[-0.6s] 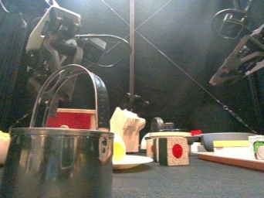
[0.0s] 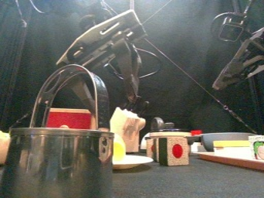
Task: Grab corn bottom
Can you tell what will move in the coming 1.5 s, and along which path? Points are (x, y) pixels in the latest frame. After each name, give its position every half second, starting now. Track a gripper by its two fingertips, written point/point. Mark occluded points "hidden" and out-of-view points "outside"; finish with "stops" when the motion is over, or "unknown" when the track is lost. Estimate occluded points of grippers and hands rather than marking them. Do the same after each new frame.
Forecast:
left gripper: (96, 114)/(132, 103) (93, 130)/(131, 124) (93, 146)/(131, 142) (96, 161)/(132, 157)

